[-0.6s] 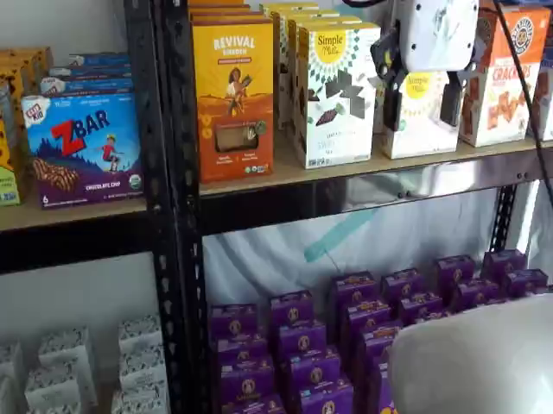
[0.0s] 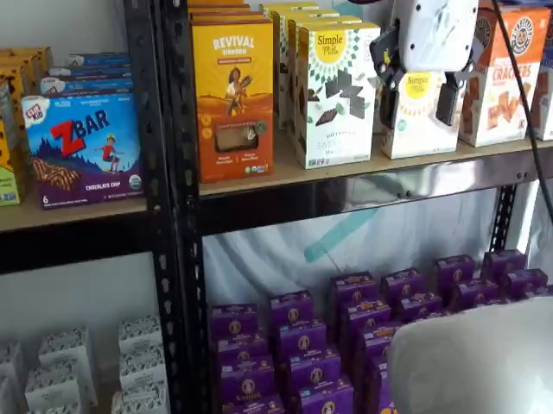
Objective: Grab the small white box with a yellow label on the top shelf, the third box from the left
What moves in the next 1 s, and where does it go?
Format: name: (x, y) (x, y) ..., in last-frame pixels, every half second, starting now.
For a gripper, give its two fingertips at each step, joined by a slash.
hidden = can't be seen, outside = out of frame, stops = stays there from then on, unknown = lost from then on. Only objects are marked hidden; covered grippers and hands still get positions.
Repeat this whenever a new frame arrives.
white gripper with black fingers: (387, 127)/(445, 123) (392, 116)/(447, 110) (392, 110)/(443, 103)

